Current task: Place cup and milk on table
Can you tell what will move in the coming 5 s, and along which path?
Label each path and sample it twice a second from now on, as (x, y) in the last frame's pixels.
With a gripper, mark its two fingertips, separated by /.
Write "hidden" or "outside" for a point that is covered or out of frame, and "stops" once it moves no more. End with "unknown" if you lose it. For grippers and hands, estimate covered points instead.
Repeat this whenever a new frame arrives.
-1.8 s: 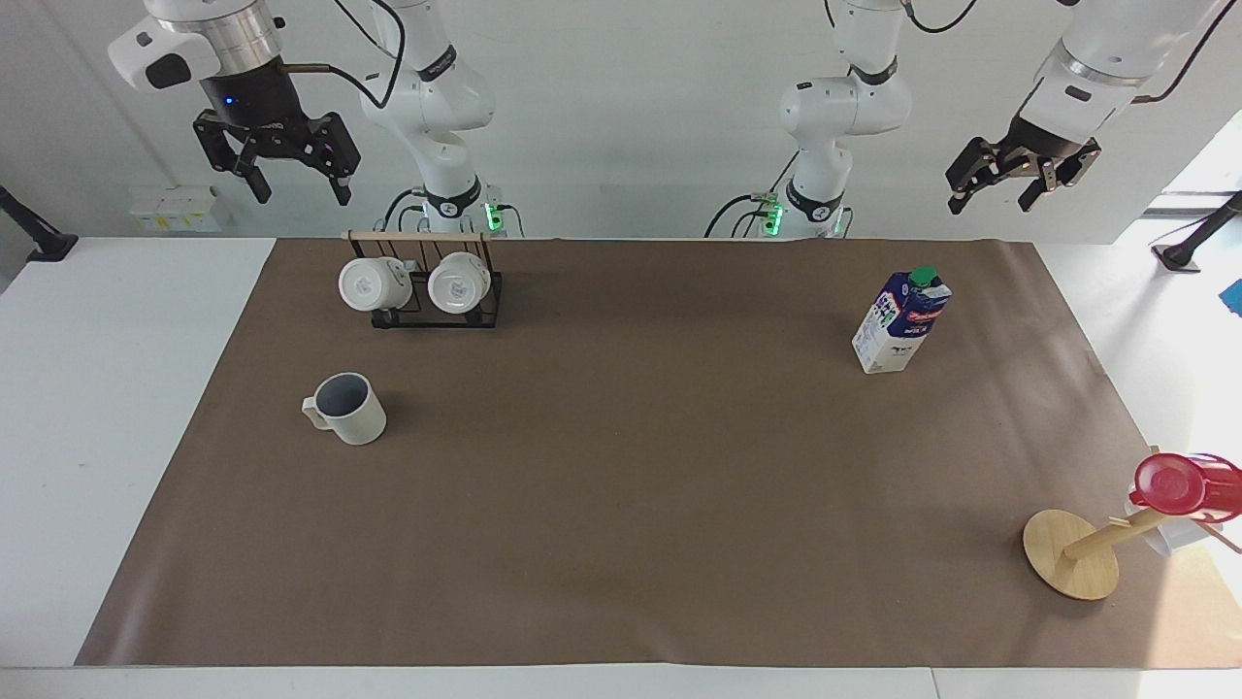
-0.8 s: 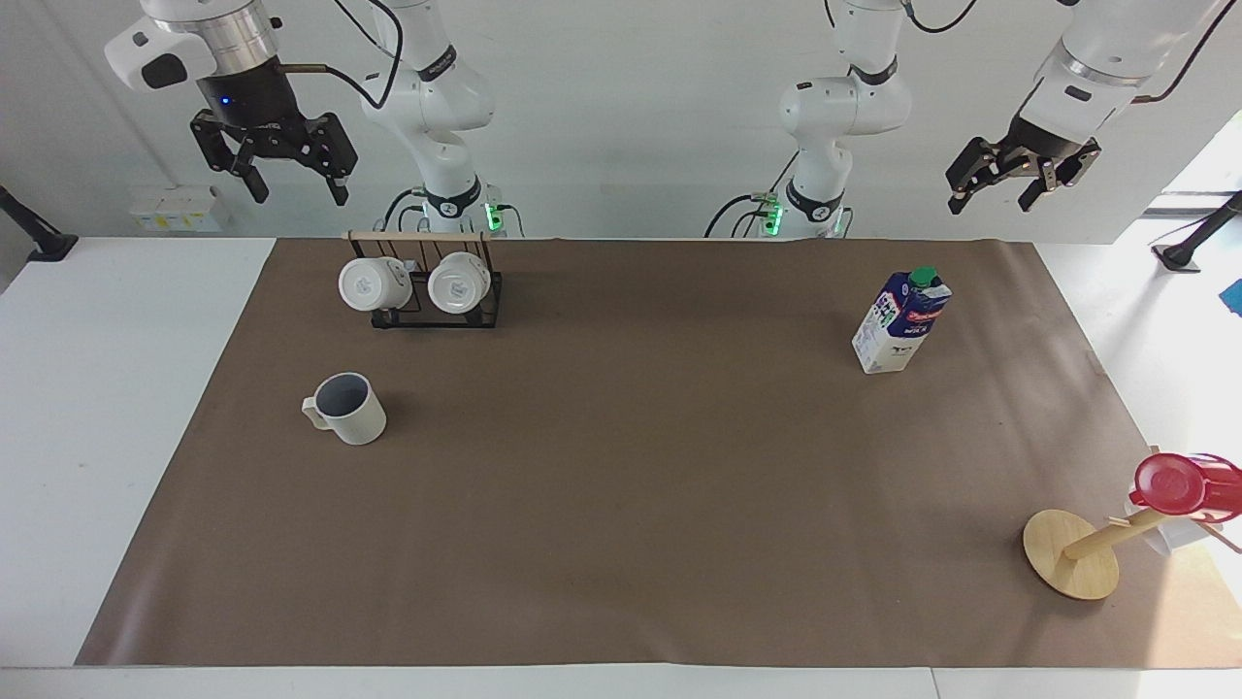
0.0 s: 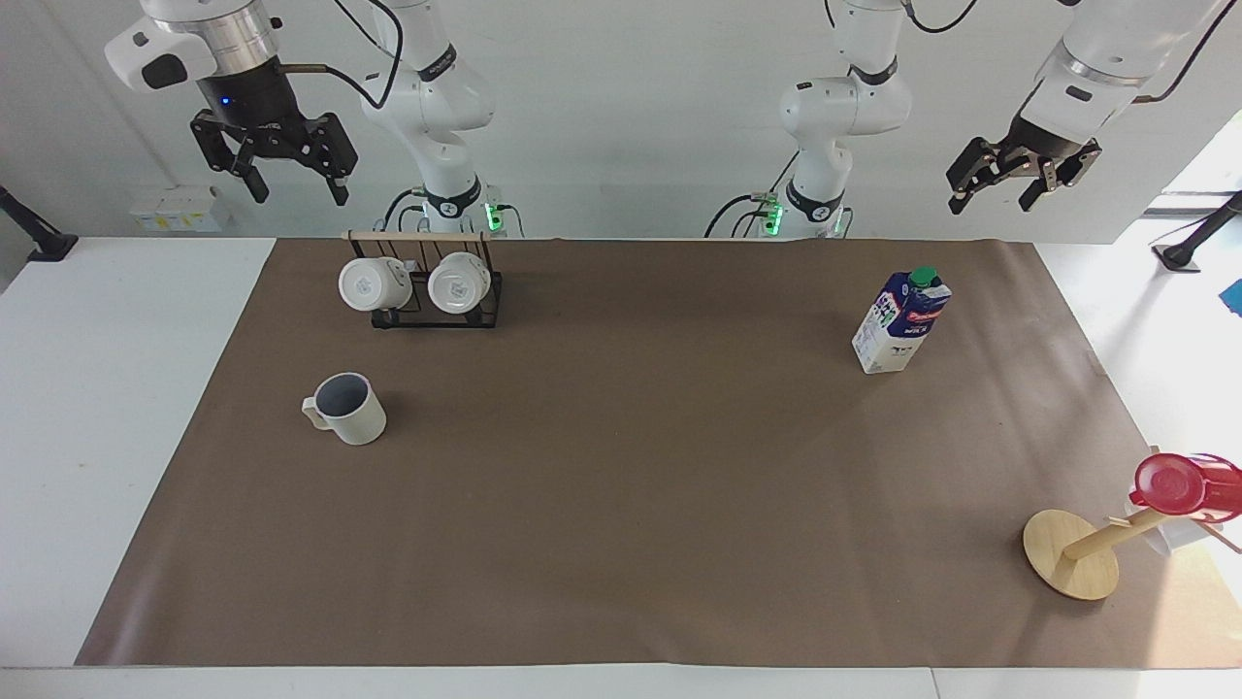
robot's left gripper: (961, 208)/(1026, 205) (956, 219)/(1019, 215) (930, 251)/(990, 248) (914, 258)/(971, 256) (903, 263)/(960, 263) (899, 269)/(955, 269) (893, 281)/(948, 282) (890, 287)/(944, 288) (892, 288)/(942, 290) (896, 291)/(937, 293) (902, 292)/(930, 295)
robot's right gripper: (267, 197)/(341, 200) (260, 203)/(335, 206) (265, 235)/(338, 239) (286, 298)/(355, 300) (314, 336)/(377, 338) (331, 360)/(391, 362) (328, 376)/(386, 378) (336, 390)/(391, 392) (345, 399)/(397, 400) (367, 403)/(378, 403) (371, 403)/(374, 403)

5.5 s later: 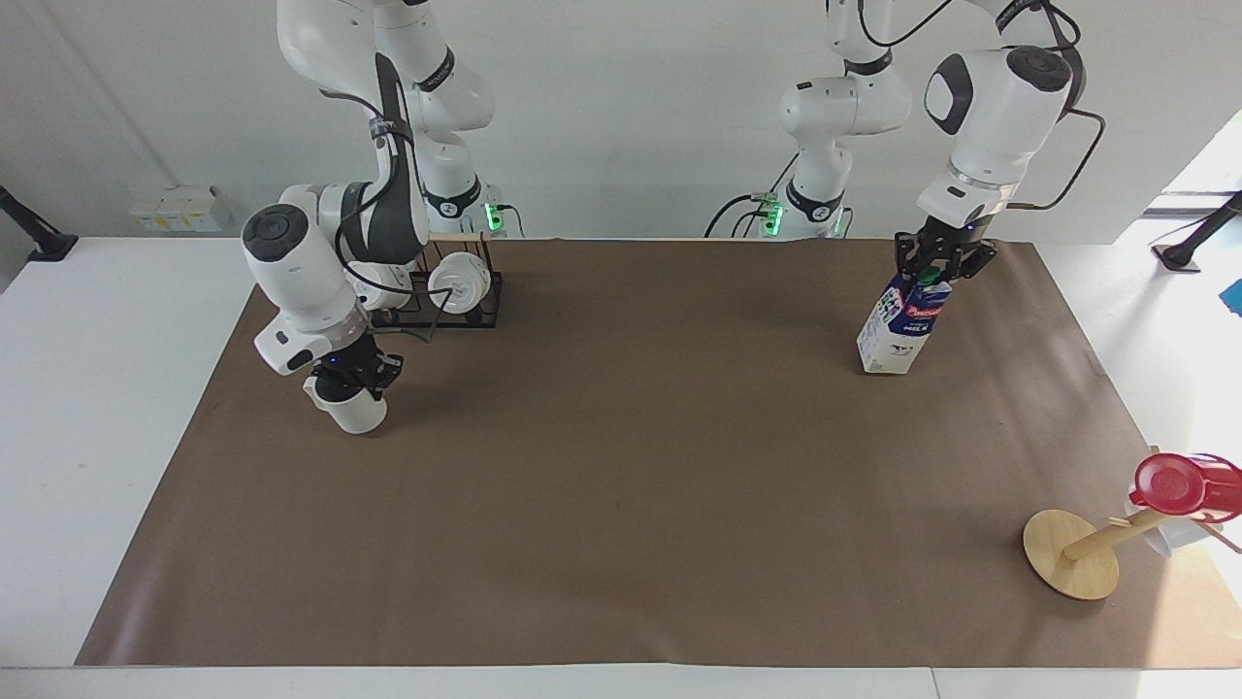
white mug with dark interior: (349, 400) (380, 388) (457, 374) (533, 353) (580, 342) (647, 335) (676, 335) (685, 337) (694, 340) stops
blue and white milk carton: (904, 320) (924, 303) (937, 284) (943, 277) (936, 273) (911, 270) (902, 270) (902, 270) (897, 270) (865, 267) (828, 264)
robot's left gripper: (908, 290)/(935, 292) (929, 271)/(957, 273) (948, 241)/(977, 243) (952, 238)/(982, 240) (943, 231)/(973, 232) (912, 231)/(941, 232) (911, 231)/(940, 232) (910, 232)/(939, 232) (900, 231)/(929, 231) (871, 229)/(898, 227) (826, 229)/(852, 227)
robot's right gripper: (373, 395)/(376, 395) (405, 380)/(408, 380) (491, 367)/(494, 366) (564, 344)/(566, 343) (623, 332)/(626, 332) (686, 331)/(689, 331) (699, 332)/(701, 332) (707, 334)/(716, 333) (696, 336)/(735, 332) (650, 314)/(708, 313) (554, 300)/(614, 306)

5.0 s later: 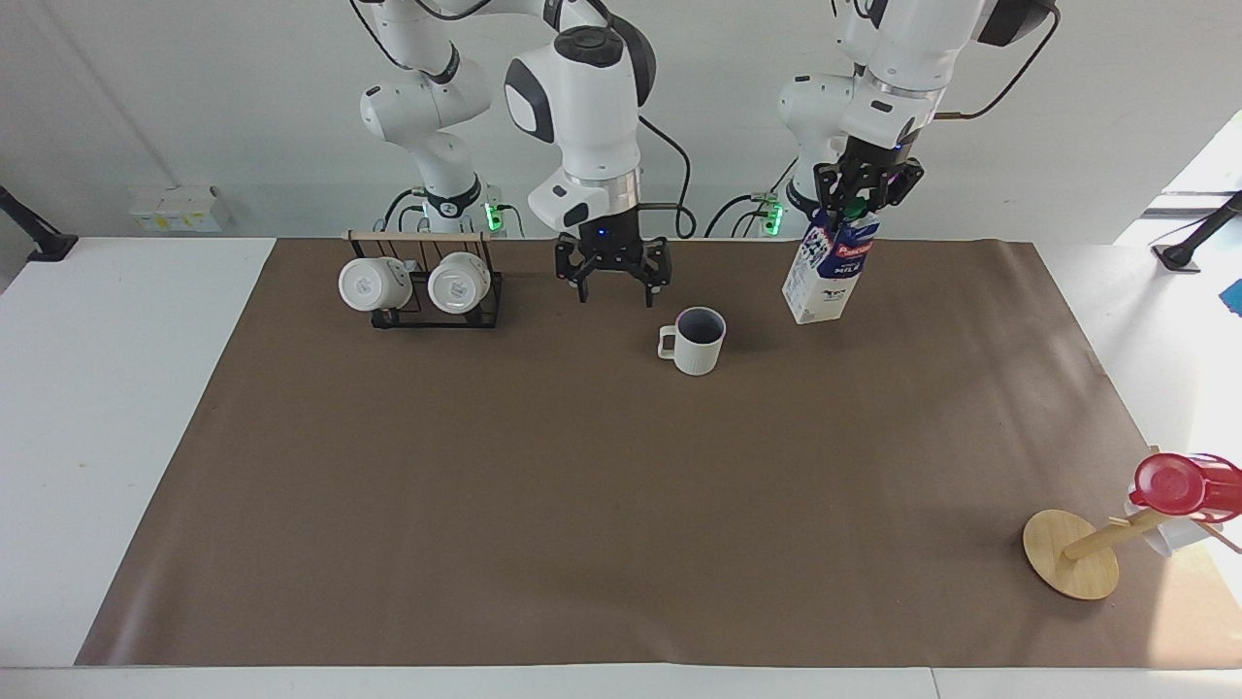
blue and white milk carton: (829, 264) (797, 276) (786, 301) (782, 313) (775, 319) stops
robot's left gripper: (827, 229)/(854, 227) (791, 253)/(816, 251) (787, 270)/(811, 268) (783, 283)/(806, 281) (773, 288)/(797, 287) (771, 291)/(794, 289) (767, 294)/(793, 292) (754, 279)/(807, 275) (805, 235)/(864, 231) (899, 202)/(963, 198) (907, 201)/(970, 199)
robot's right gripper: (557, 300)/(617, 306) (435, 297)/(498, 306) (365, 245)/(434, 256) (339, 222)/(410, 233) (313, 222)/(383, 231) stops

